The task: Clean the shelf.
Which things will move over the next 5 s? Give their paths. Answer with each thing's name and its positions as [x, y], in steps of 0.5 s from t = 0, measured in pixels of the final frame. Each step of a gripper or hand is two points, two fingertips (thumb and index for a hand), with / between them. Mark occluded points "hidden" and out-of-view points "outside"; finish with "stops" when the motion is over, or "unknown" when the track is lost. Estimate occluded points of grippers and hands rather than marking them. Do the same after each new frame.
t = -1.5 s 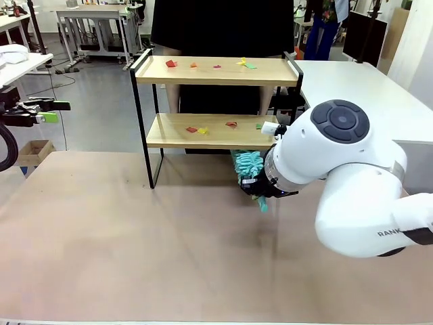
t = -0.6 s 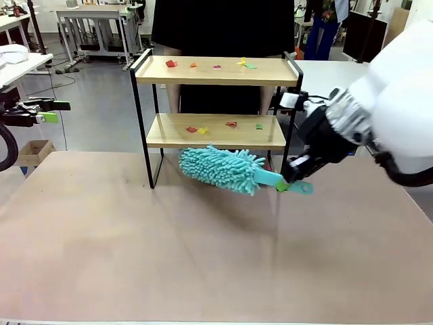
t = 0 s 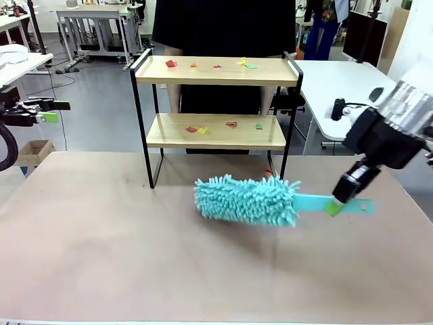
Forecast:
turquoise microfiber duster: [271, 202] [288, 214] [304, 225] [321, 237] [321, 237] [321, 237] [321, 237] [321, 237] [321, 237] [321, 237] [311, 228]
human hand: outside outside outside outside outside outside [232, 97]/[236, 101] [231, 108]/[233, 116] stops
robot's right gripper: [331, 211]/[329, 213] [387, 246]/[385, 250] [416, 247]/[414, 250] [415, 248]/[413, 252] [415, 248]/[413, 252] [415, 248]/[413, 252] [415, 248]/[413, 252] [415, 248]/[413, 252] [415, 248]/[413, 252] [415, 248]/[413, 252] [408, 245]/[406, 248]

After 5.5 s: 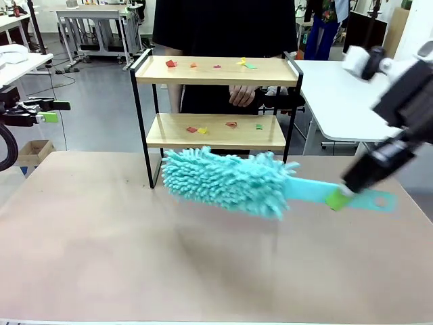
turquoise microfiber duster: [260, 186] [214, 143] [207, 143] [195, 136] [184, 126] [180, 117] [174, 113] [166, 116] [164, 119] [164, 122] [171, 122]
robot's right gripper: [327, 202]/[324, 202] [258, 172]/[252, 171] [260, 173]/[254, 173] [226, 159]/[221, 158] [199, 151]/[193, 149] [185, 141]/[180, 140] [176, 134]/[171, 133] [156, 140]/[151, 139] [155, 146]/[149, 146] [155, 149]/[150, 148] [163, 149]/[158, 148]

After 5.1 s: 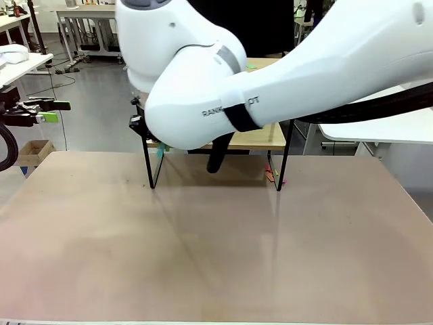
turquoise microfiber duster: [173, 122] [215, 123] [250, 123] [276, 123] [262, 120] [247, 118] [230, 142] [262, 180] [312, 210] [340, 218] [340, 219]
green paper scrap: [259, 127] hidden hidden [291, 171] [291, 171] [291, 171] hidden hidden [291, 171] stops
robot's right gripper: [170, 149]/[165, 149] [214, 157]/[209, 156] [265, 161]/[260, 160] [288, 157]/[282, 156] [284, 156]/[278, 155] [265, 147]/[260, 147] [271, 170]/[267, 171] [322, 199]/[319, 200] [406, 219]/[405, 222] outside outside

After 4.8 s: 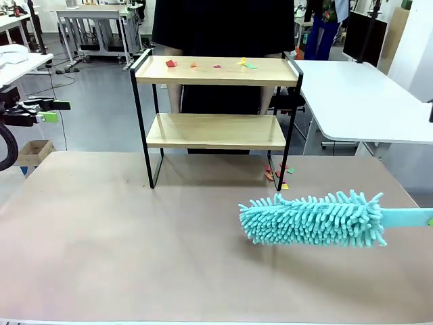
turquoise microfiber duster: [340, 219] [340, 219] [340, 219] [340, 219] [340, 219] [340, 219] [338, 218] [292, 180] [202, 97] [150, 17] [162, 2]
human hand: outside outside [231, 59]/[228, 56] [238, 55]/[237, 58] [245, 51]/[246, 59] [245, 51]/[246, 59] [245, 51]/[246, 59] [245, 51]/[246, 59] [245, 51]/[246, 59] [239, 100]/[248, 112] outside
robot's right gripper: outside outside outside outside outside outside outside [389, 193]/[388, 196] [283, 108]/[280, 109] [203, 30]/[196, 28] outside

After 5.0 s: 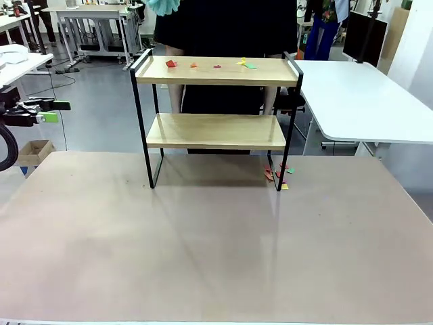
turquoise microfiber duster: [162, 2] [161, 1] [158, 5] [150, 13] [145, 26] [144, 46] [143, 51] [144, 52] [171, 55] [224, 59] [277, 62]
robot's right gripper: outside outside [168, 0]/outside [145, 26]/[138, 25] [137, 46]/[131, 45] [135, 65]/[129, 64] [133, 69]/[127, 67] [134, 72]/[128, 71] [159, 77]/[153, 75] [234, 88]/[228, 86] [300, 97]/[294, 95]

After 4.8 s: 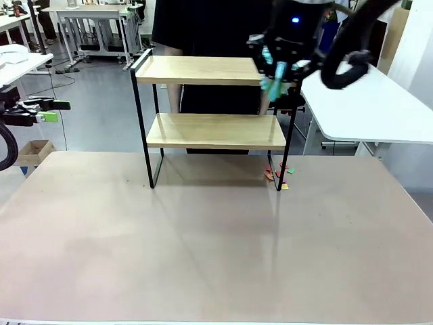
turquoise microfiber duster: [272, 62] [284, 64] [285, 54] [281, 51] [286, 101] [291, 150] [306, 199] [310, 220] stops
large red paper scrap: hidden [269, 162] [267, 171] [264, 183] hidden hidden [264, 183] stops
robot's left gripper: [57, 118]/[69, 106] [57, 118]/[69, 106] [57, 118]/[69, 106] [57, 118]/[69, 106] [57, 118]/[69, 106] [57, 118]/[69, 106] [57, 118]/[69, 106] [57, 118]/[69, 106] [57, 118]/[69, 106] [57, 118]/[69, 106] [66, 119]/[79, 106]
robot's right gripper: [281, 96]/[275, 94] [302, 94]/[295, 92] [296, 89]/[289, 87] [297, 59]/[291, 57] [293, 75]/[289, 73] [363, 147]/[361, 148] [390, 209]/[389, 211] [391, 224]/[390, 226] [391, 227]/[391, 229] [391, 227]/[391, 229] [388, 218]/[387, 220]

